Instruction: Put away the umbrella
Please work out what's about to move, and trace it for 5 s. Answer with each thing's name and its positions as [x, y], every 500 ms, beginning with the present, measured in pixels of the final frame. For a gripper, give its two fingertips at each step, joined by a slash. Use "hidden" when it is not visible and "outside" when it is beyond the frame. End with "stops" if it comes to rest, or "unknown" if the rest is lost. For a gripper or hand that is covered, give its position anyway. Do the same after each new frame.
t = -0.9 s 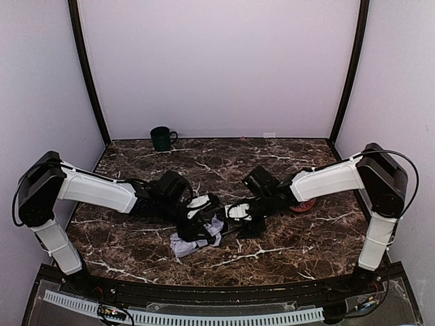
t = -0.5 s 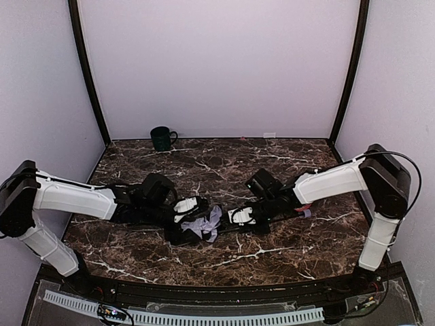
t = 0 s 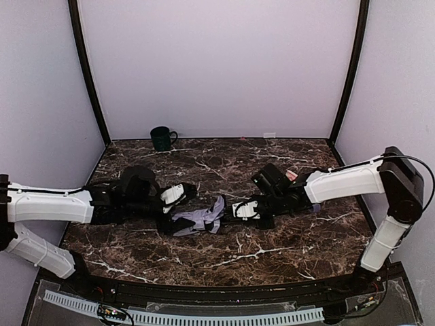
lavender folding umbrella: [235, 217] [235, 180] [228, 144] [220, 123] [211, 123] [202, 122] [198, 130] [194, 140] [199, 135] [191, 115] [189, 181]
red and white patterned bowl: [291, 183] [283, 182] [276, 189] [277, 195] [287, 199] [297, 203] [298, 196] [298, 189] [295, 182] stops
robot's left gripper: [188, 203]/[195, 224] [175, 164]/[187, 187] [167, 135]/[187, 154] [168, 81]/[189, 84] [163, 97]/[181, 93] [174, 97]/[186, 94] [178, 97]/[183, 97] [184, 116]/[190, 121] [197, 112]/[201, 121] [181, 50]/[191, 55] [184, 179]/[193, 184]
robot's right gripper: [244, 222]/[244, 220] [243, 190]/[243, 188] [237, 139]/[238, 138] [212, 147]/[214, 145] [210, 149]/[211, 148] [204, 143]/[205, 142] [202, 148]/[204, 146] [207, 184]/[221, 153] [240, 172]/[249, 141] [248, 157]/[264, 129] [247, 160]/[263, 133]

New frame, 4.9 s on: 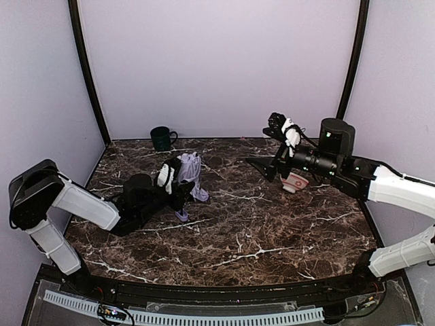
lavender folding umbrella: [190, 182] [188, 178] [178, 79] [197, 134] [213, 205] [222, 166] [216, 184] [210, 204] stops
red and white patterned bowl: [294, 182] [294, 182] [296, 183] [298, 184] [300, 188] [302, 191] [300, 196] [299, 200] [298, 201] [300, 199] [301, 196]
robot's left gripper: [185, 180]/[194, 185] [184, 172]/[194, 177] [173, 71]/[185, 74] [196, 126]/[207, 130] [208, 207]/[218, 212] [214, 172]/[225, 175] [203, 197]/[214, 197] [193, 205]/[220, 207] [194, 182]/[223, 184] [121, 155]/[146, 150] [92, 163]/[117, 160]
robot's right gripper: [247, 159]/[263, 132] [247, 162]/[263, 134] [246, 163]/[261, 135] [246, 164]/[260, 136] [254, 171]/[268, 142] [243, 155]/[259, 135] [243, 145]/[263, 134] [241, 150]/[261, 139] [245, 142]/[267, 131] [278, 144]/[302, 140] [327, 160]/[348, 164]

